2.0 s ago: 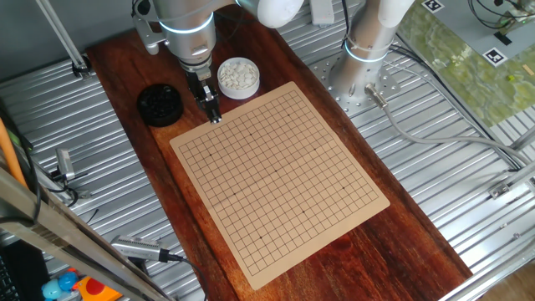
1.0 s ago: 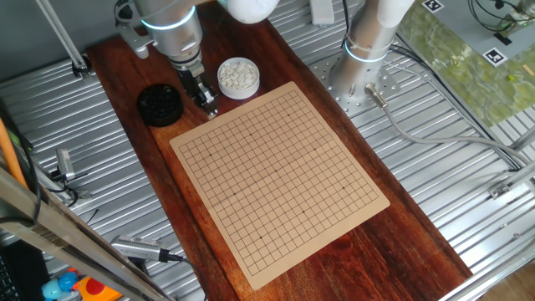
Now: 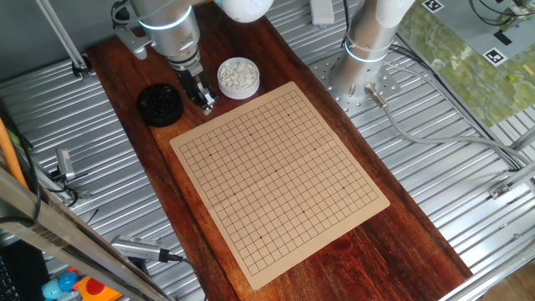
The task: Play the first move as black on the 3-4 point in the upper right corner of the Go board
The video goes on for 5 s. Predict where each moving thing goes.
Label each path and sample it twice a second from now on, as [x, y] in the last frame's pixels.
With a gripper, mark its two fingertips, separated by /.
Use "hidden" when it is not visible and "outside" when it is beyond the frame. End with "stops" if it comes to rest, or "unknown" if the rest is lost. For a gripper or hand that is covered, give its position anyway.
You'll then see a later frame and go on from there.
gripper: [207, 111]/[207, 111] [200, 112]/[200, 112] [192, 114]/[192, 114] [184, 111]/[184, 111] [177, 108]/[177, 108] [173, 109]/[173, 109] [166, 105]/[164, 104] [162, 105]/[157, 102] [161, 105]/[156, 102] [163, 107]/[153, 102] [163, 109]/[153, 104]

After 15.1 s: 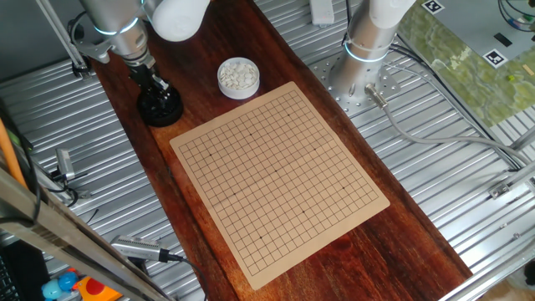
black Go stone: [168, 103] [168, 103] [168, 103] [168, 103] [168, 103] [168, 101] [168, 99] [166, 100] [171, 114] [179, 129] [190, 142]
gripper: [163, 102]/[158, 99] [167, 100]/[162, 98] [167, 102]/[162, 100] [167, 106]/[162, 104] [167, 107]/[162, 104] [165, 105]/[164, 105] [164, 103]/[164, 102] [164, 103]/[163, 102] [169, 114]/[168, 113] [179, 133]/[178, 132] [190, 144]/[189, 144]

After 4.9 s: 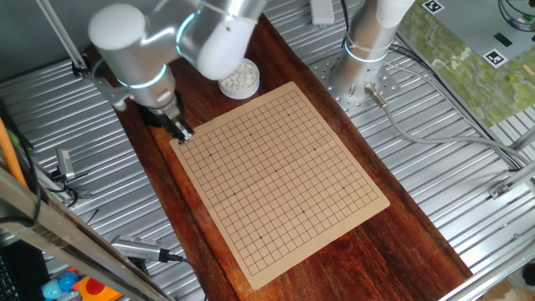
black Go stone: [186, 140] [202, 148] [208, 146] [209, 145] stops
gripper: [184, 140]/[183, 139] [197, 146]/[196, 146] [203, 148]/[202, 147] stops

